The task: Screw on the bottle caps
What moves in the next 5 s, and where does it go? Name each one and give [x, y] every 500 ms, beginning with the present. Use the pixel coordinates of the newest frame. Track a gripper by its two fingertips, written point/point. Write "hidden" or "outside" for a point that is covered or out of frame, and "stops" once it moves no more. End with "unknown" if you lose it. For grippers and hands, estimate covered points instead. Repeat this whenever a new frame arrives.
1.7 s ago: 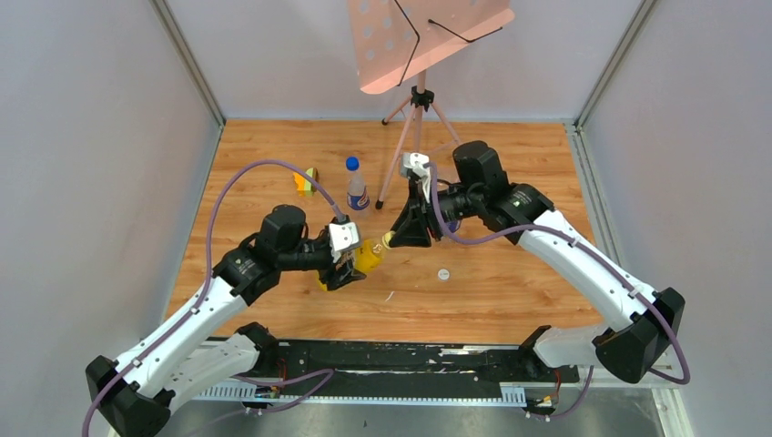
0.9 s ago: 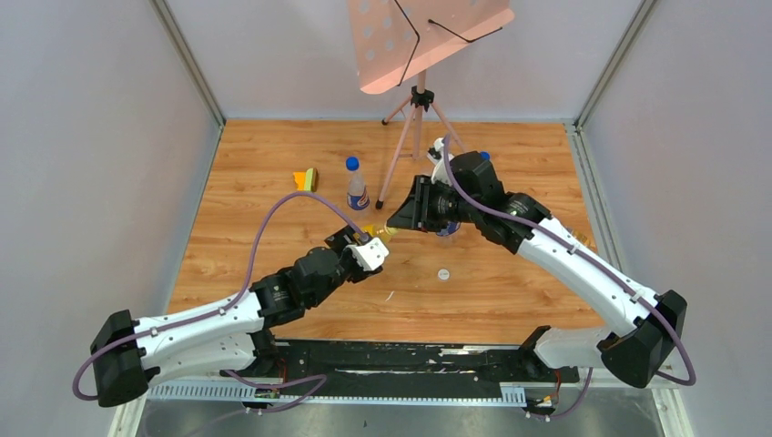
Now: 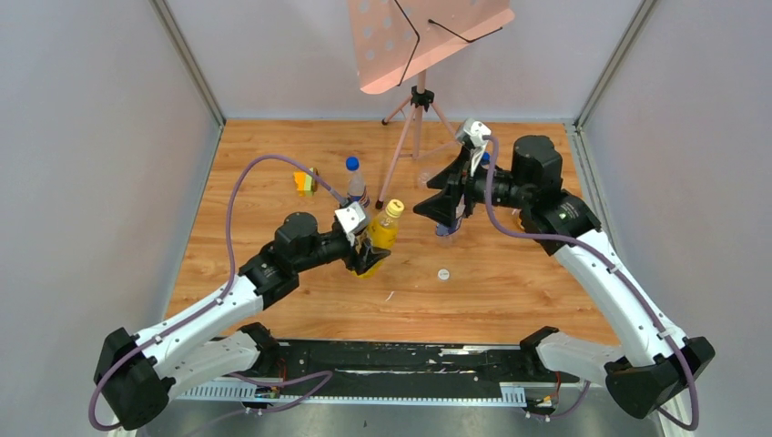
yellow juice bottle: [378, 240] [392, 252] [393, 251] [392, 249] [386, 236] [386, 219] [389, 238] [395, 255] [396, 264] [396, 268] [390, 248]
yellow bottle cap: [396, 206] [411, 217] [413, 216] [412, 212] [410, 202] [415, 191] [417, 207] [422, 224] [424, 235] stops
robot's left gripper: [377, 230]/[390, 252] [397, 243]/[402, 267] [400, 247]/[403, 272] [400, 246]/[403, 271] [385, 223]/[400, 246] [381, 208]/[401, 228] [382, 216]/[398, 239] [401, 251]/[404, 277] [404, 258]/[404, 285] [401, 255]/[403, 282] [384, 225]/[395, 252]
robot's right gripper: [414, 207]/[426, 184] [423, 230]/[420, 202] [420, 231]/[416, 209] [416, 227]/[413, 215] [407, 203]/[411, 196] [411, 195]/[422, 191] [423, 205]/[440, 185] [426, 240]/[431, 210] [426, 247]/[426, 224] [422, 244]/[422, 230] [415, 218]/[419, 215]

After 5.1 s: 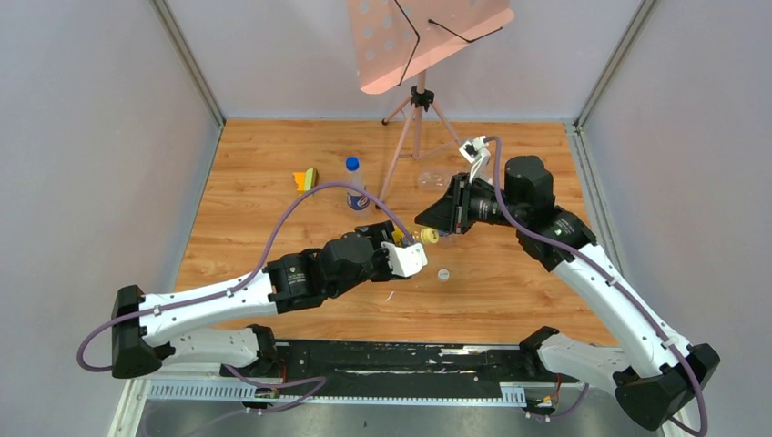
yellow juice bottle: [388, 243] [366, 245] [369, 271] [370, 273] [367, 269] [361, 258] [354, 247] [349, 236] [354, 239] [371, 262] [374, 270]
yellow bottle cap: [429, 235] [404, 222] [416, 259] [416, 263] [412, 261] [403, 255] [395, 248] [388, 240] [396, 241] [417, 255] [420, 266]
robot's left gripper: [388, 224]/[398, 251] [369, 232]/[376, 260] [378, 262]/[374, 290] [379, 266]/[373, 293] [379, 268]/[373, 295] [380, 267]/[373, 294] [364, 242]/[364, 271] [353, 221]/[358, 248] [359, 212]/[367, 241] [379, 247]/[378, 277] [382, 260]/[377, 289]
robot's right gripper: [416, 218]/[419, 216] [439, 244]/[446, 221] [428, 275]/[426, 250] [418, 278]/[414, 255] [417, 276]/[414, 254] [418, 274]/[415, 259] [402, 257]/[406, 245] [389, 239]/[397, 239] [401, 232]/[415, 222] [428, 269]/[429, 234] [426, 282]/[422, 255]

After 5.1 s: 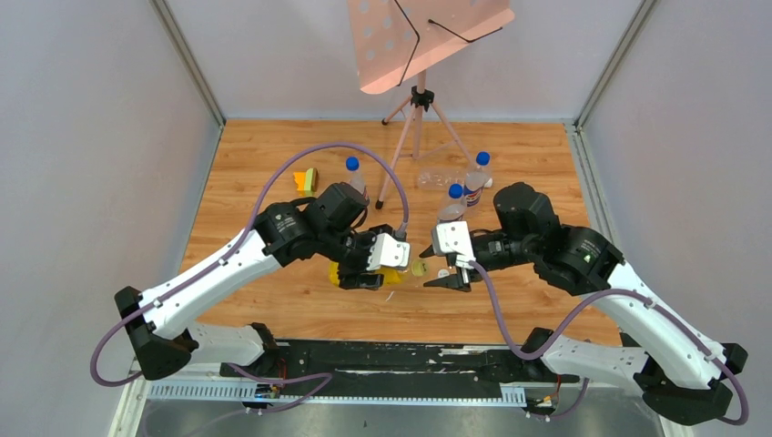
yellow juice bottle: [374, 272] [375, 273] [371, 258] [367, 242] [374, 239] [388, 244] [401, 249] [403, 229] [401, 216] stops
yellow bottle cap: [420, 268] [422, 269] [413, 253] [404, 237] [404, 226] [406, 221] [408, 216] [403, 199] [397, 189] [392, 187] [390, 186]
robot's left gripper: [382, 260]/[377, 289] [385, 262]/[379, 291] [381, 255]/[378, 284] [376, 229]/[388, 255] [377, 224]/[400, 243] [392, 235]/[413, 252] [399, 238]/[420, 257] [373, 231]/[404, 252] [338, 262]/[371, 275] [327, 285]/[361, 293] [325, 294]/[355, 297]
robot's right gripper: [424, 283]/[420, 258] [420, 281]/[417, 260] [416, 273]/[415, 257] [404, 236]/[415, 232] [408, 224]/[432, 215] [400, 223]/[423, 205] [396, 220]/[405, 213] [392, 202]/[403, 195] [386, 183]/[397, 177] [382, 183]/[392, 177] [381, 188]/[391, 182]

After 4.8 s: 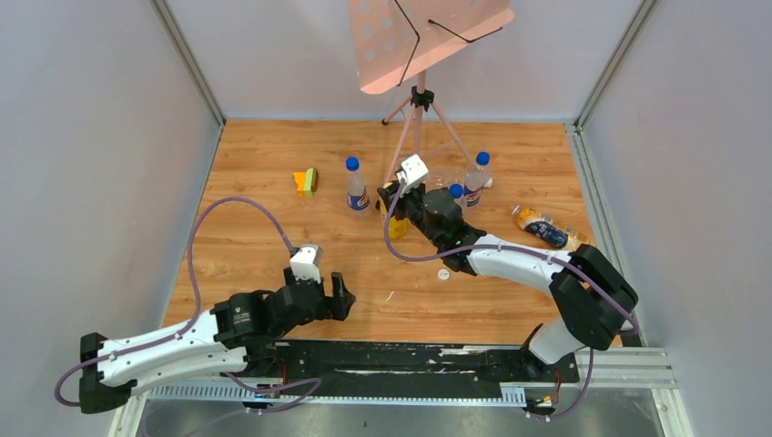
orange drink bottle with dark label: [551, 232] [551, 232] [551, 232] [551, 232] [551, 232] [550, 235] [549, 238] [549, 239] [555, 207] [509, 190] [470, 204]
robot's left gripper: [323, 292]/[354, 296] [327, 298]/[358, 302] [329, 295]/[357, 297] [332, 298]/[359, 300] [329, 293]/[351, 296] [323, 287]/[350, 296] [324, 286]/[353, 296] [324, 280]/[353, 291] [342, 259]/[371, 275] [401, 230]/[429, 254] [431, 213]/[460, 239]
robot's right gripper: [381, 188]/[391, 182] [376, 196]/[396, 184] [374, 189]/[407, 169] [458, 156]/[501, 149] [533, 173]/[574, 176] [526, 212]/[561, 201] [519, 229]/[541, 220] [523, 225]/[540, 220] [537, 178]/[557, 180] [500, 163]/[516, 163] [460, 182]/[466, 174]

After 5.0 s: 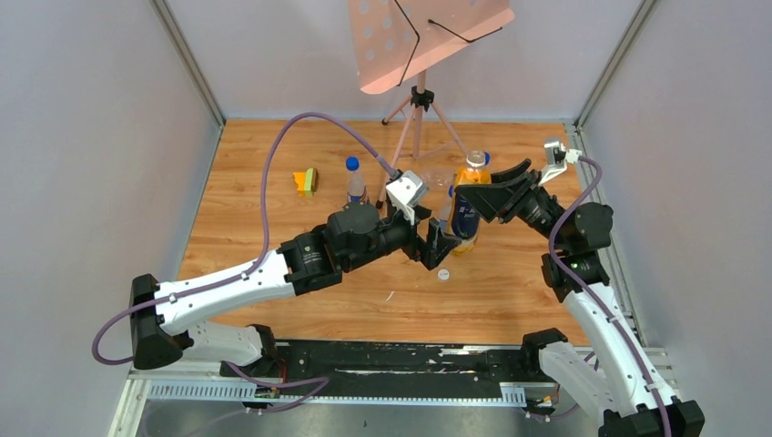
orange drink bottle with dark label: [468, 205] [458, 217] [443, 226] [440, 230] [416, 244] [386, 262] [366, 271] [356, 274] stops
Pepsi bottle with blue cap: [450, 215] hidden hidden [450, 215] [450, 215] [450, 215] [450, 215] [445, 213] [432, 207] [428, 197] [419, 203]
robot's left gripper: [432, 211]/[460, 237] [443, 205]/[466, 231] [451, 206]/[469, 229] [449, 211]/[464, 229] [416, 220]/[431, 235] [387, 253]/[400, 269] [371, 256]/[384, 272] [361, 260]/[374, 275] [357, 264]/[371, 278] stops
robot's right gripper: [459, 184]/[464, 176] [452, 197]/[452, 186] [437, 207]/[434, 196] [434, 209]/[433, 198] [434, 214]/[438, 197] [450, 234]/[467, 230] [441, 251]/[468, 255] [445, 279]/[469, 280] [436, 275]/[452, 274] [439, 277]/[450, 277] [437, 269]/[447, 267]

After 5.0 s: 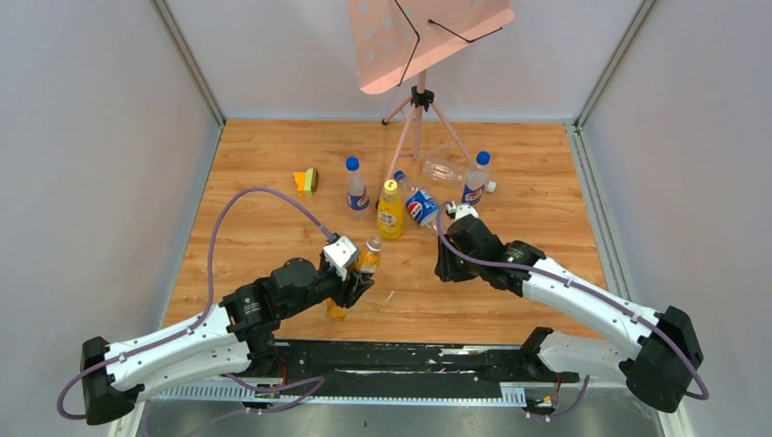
orange drink bottle with dark label: [355, 279] [373, 290] [379, 291] [377, 292] [377, 294] [378, 297] [372, 286] [366, 272] hidden [382, 254] [393, 271]
white bottle cap: hidden [423, 247] [414, 265] [410, 268] [409, 274] [409, 277] [401, 264] [392, 247] hidden [399, 226] [413, 246]
robot's left gripper: [360, 266]/[374, 280] [383, 278]/[391, 297] [393, 282]/[398, 303] [393, 281]/[397, 302] [394, 285]/[396, 307] [395, 291]/[394, 312] [392, 293]/[391, 312] [379, 260]/[386, 278] [372, 245]/[383, 262] [383, 234]/[395, 251] [408, 268]/[409, 288]
robot's right gripper: [438, 271]/[448, 269] [421, 251]/[429, 244] [414, 270]/[417, 260] [410, 272]/[413, 262] [409, 279]/[409, 268] [410, 285]/[407, 271] [404, 282]/[399, 269] [389, 247]/[393, 239] [390, 236]/[400, 235] [406, 244]/[427, 223] [421, 269]/[423, 233]

